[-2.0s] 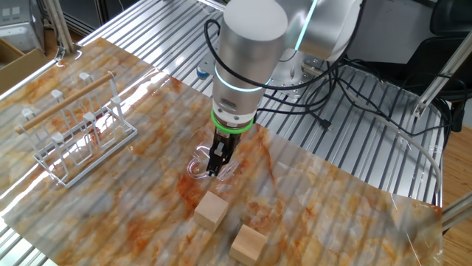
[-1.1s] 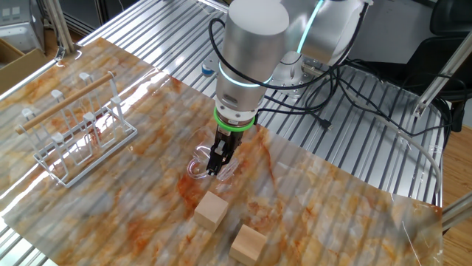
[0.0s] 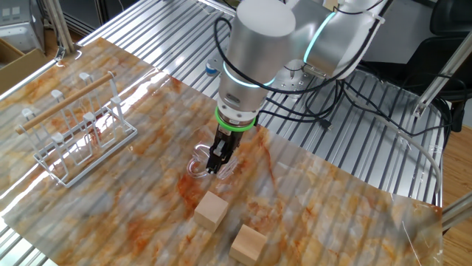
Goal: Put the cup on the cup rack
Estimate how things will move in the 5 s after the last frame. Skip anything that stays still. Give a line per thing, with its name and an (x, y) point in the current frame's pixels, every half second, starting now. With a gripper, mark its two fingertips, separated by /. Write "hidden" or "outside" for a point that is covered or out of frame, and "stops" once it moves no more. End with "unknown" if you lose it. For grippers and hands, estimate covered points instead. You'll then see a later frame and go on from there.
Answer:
clear glass cup: (214, 163) (214, 163) (214, 163) (214, 163) (215, 162) (221, 151) (218, 144) (221, 140) (225, 134) (223, 134) (222, 132)
gripper: (213, 174)/(230, 150) (212, 174)/(230, 151) (212, 174)/(230, 151) (212, 174)/(230, 151) (213, 174)/(227, 153) (225, 150)/(234, 126) (222, 150)/(228, 125) (227, 142)/(230, 116) (229, 139)/(229, 113) (234, 131)/(227, 106) (237, 131)/(225, 107)

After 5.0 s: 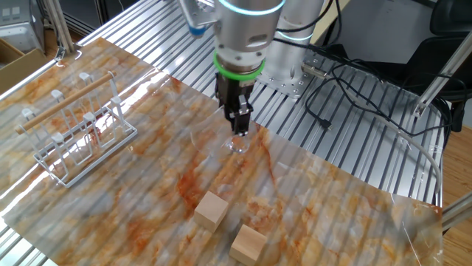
clear glass cup: (222, 132) (223, 129) (223, 126) (217, 119) (215, 118) (215, 119) (214, 119) (214, 119) (215, 120) (215, 120) (210, 122)
gripper: (235, 133)/(224, 108) (239, 130)/(224, 106) (241, 126)/(222, 104) (235, 116)/(215, 97) (233, 116)/(213, 96) stops

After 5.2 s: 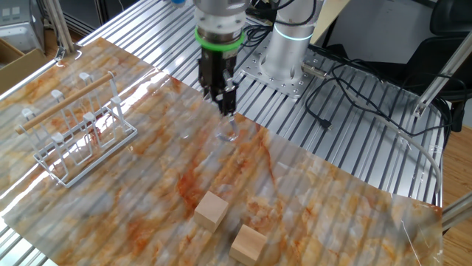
clear glass cup: (209, 123) (190, 126) (167, 129) (152, 126) (132, 120) (124, 117) stops
gripper: (220, 121)/(205, 100) (194, 127)/(181, 105) (169, 129)/(161, 105) (149, 126)/(148, 100) (129, 120)/(132, 95) (122, 121)/(125, 95) (121, 122)/(124, 96) (120, 120)/(127, 95) (119, 120)/(128, 95) stops

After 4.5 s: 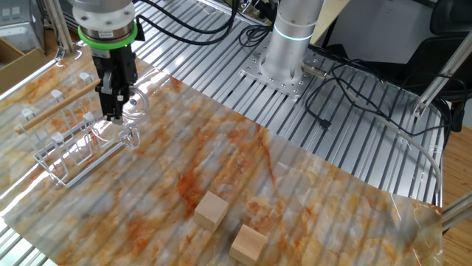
clear glass cup: (121, 118) (121, 118) (120, 118) (113, 119) (103, 115) (92, 111) (85, 112) (83, 115) (85, 117) (85, 120) (84, 122)
gripper: (117, 121)/(128, 96) (117, 121)/(128, 96) (118, 120)/(128, 94) (106, 125)/(116, 98) (95, 117)/(106, 91) (83, 115)/(97, 91) (75, 117)/(93, 94) (72, 120)/(91, 98) (74, 122)/(94, 101) (75, 125)/(93, 103) (75, 127)/(94, 106)

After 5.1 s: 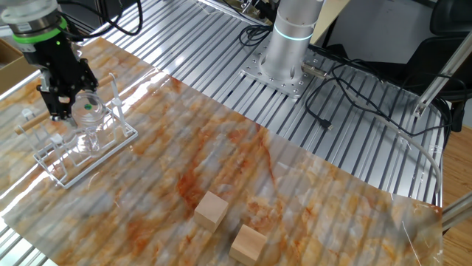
clear glass cup: (85, 123) (85, 126) (87, 128) (88, 129) (89, 129) (89, 130) (91, 132) stops
gripper: (76, 127)/(95, 107) (75, 130)/(94, 110) (79, 130)/(97, 110) (79, 131)/(96, 111) (79, 132)/(97, 112) (79, 132)/(98, 113) (78, 134)/(98, 113) (78, 134)/(101, 107) (94, 130)/(108, 100) (122, 124)/(120, 100) (142, 125)/(134, 113)

